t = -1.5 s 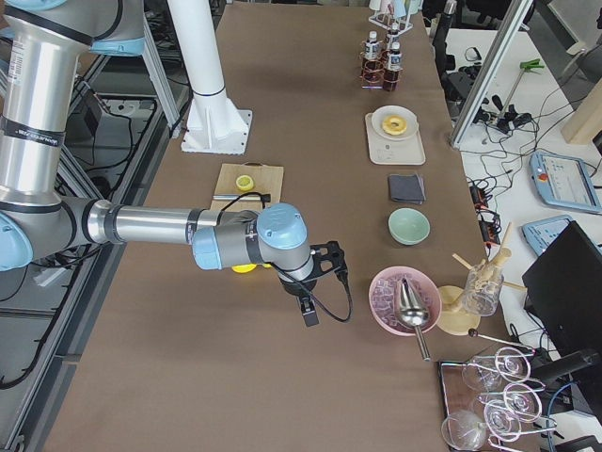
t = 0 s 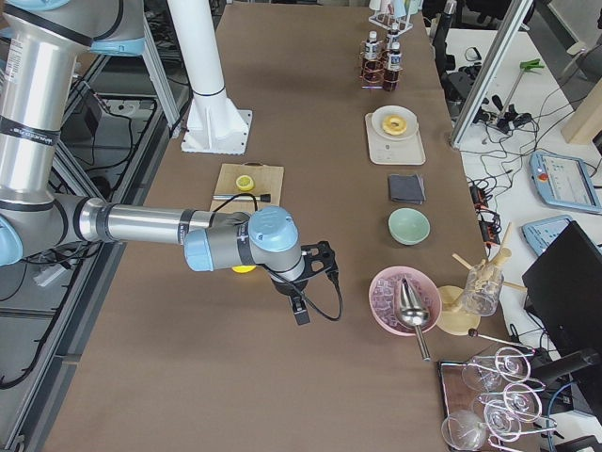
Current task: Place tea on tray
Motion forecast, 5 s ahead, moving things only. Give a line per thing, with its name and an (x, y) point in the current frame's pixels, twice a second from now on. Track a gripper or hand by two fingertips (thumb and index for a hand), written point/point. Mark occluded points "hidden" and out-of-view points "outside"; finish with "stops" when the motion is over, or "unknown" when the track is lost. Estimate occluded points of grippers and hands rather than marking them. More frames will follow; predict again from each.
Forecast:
robot's left gripper: outside outside outside (353, 2)/(353, 9) (369, 21)/(369, 30) (372, 31)/(372, 41) (371, 34)/(371, 42) (370, 34)/(370, 42) (371, 33)/(370, 41) stops

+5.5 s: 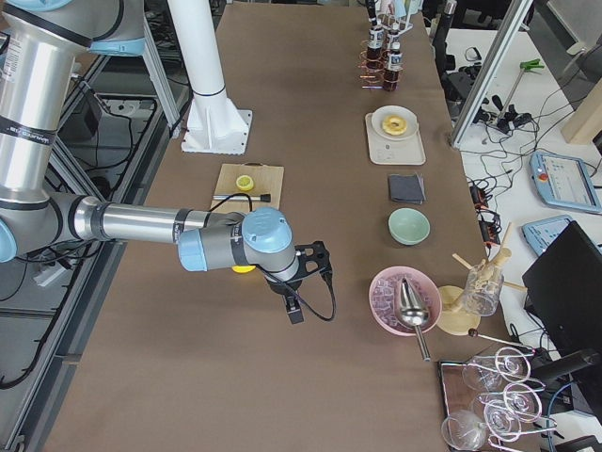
tea bottle with white cap: (374, 45) (363, 40) (351, 35) (340, 41) (331, 68) (322, 95) (318, 108) (316, 112) (314, 117) stops
robot's left gripper: (375, 23)/(375, 26) outside outside (339, 16)/(340, 18) (330, 51)/(331, 55) (322, 78)/(323, 82) (316, 90)/(317, 95) (316, 94)/(316, 99) (315, 92)/(316, 99) (315, 74)/(316, 87) (324, 53)/(322, 65)
robot's right gripper: (290, 285)/(299, 317) (291, 284)/(299, 317) (309, 271)/(317, 303) (334, 238)/(341, 267) (342, 205)/(347, 232) (343, 182)/(347, 208) (342, 178)/(346, 204) (341, 176)/(345, 202) (340, 174)/(344, 200) (342, 147)/(342, 173) (330, 106)/(329, 128)

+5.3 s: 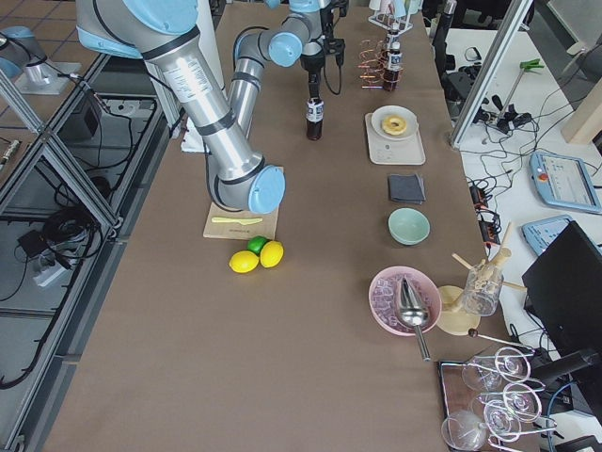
tea bottle with white cap: (314, 117) (314, 117) (314, 117) (314, 117) (314, 117) (315, 116) (322, 113) (329, 111) (352, 113) (390, 121) (405, 128)
robot's left gripper: (332, 44)/(328, 55) (335, 32)/(331, 42) (336, 24)/(332, 34) (336, 24)/(332, 33) (336, 24)/(332, 33) (336, 24)/(331, 33) (335, 24)/(331, 33) (335, 22)/(331, 32) (335, 3)/(330, 12) outside outside
robot's right gripper: (319, 84)/(318, 103) (311, 74)/(310, 90) (312, 81)/(312, 94) (320, 89)/(320, 102) (319, 92)/(319, 101) (318, 92)/(319, 101) (318, 94)/(318, 100) (323, 88)/(323, 93) (360, 86)/(361, 92) (404, 92)/(405, 98) (416, 106)/(417, 112)

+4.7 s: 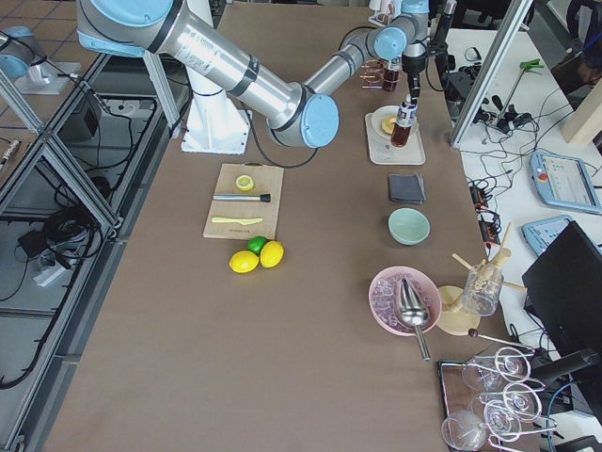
tea bottle with white cap: (404, 123) (406, 131) (405, 133) stops
hand on the left: outside outside outside outside outside outside (552, 62)/(546, 63) outside outside outside (550, 42)/(542, 48)
robot's right gripper: (412, 98)/(413, 104) (416, 108)/(417, 114) (414, 110)/(415, 116) (413, 111)/(414, 117) (412, 108)/(414, 116) (412, 96)/(416, 113) (388, 122)/(394, 140) (352, 182)/(363, 203) (336, 247)/(350, 276) (316, 275)/(327, 308) (313, 275)/(324, 309)

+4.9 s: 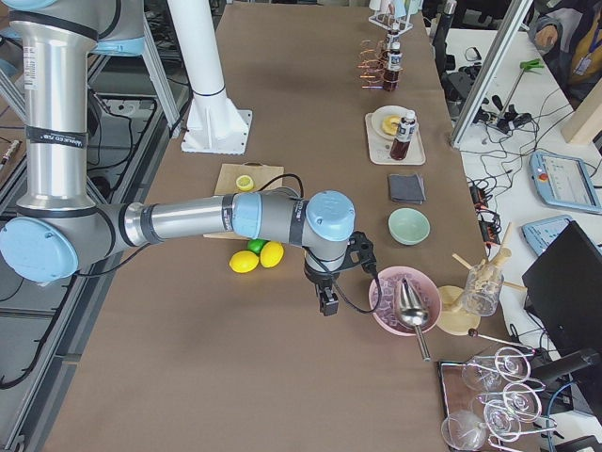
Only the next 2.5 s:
reacher tool with green handle: (513, 93) (512, 89) (512, 83) (525, 64) (526, 54) (514, 54)
hand on the left: (551, 41)/(544, 48) (539, 45)/(531, 50) (528, 47)/(520, 49) (533, 30)/(526, 32) (533, 24)/(527, 27) (530, 30)/(524, 33)
robot's right gripper: (313, 276)/(324, 309) (313, 275)/(324, 309) (312, 282)/(323, 316) (317, 299)/(329, 333) stops

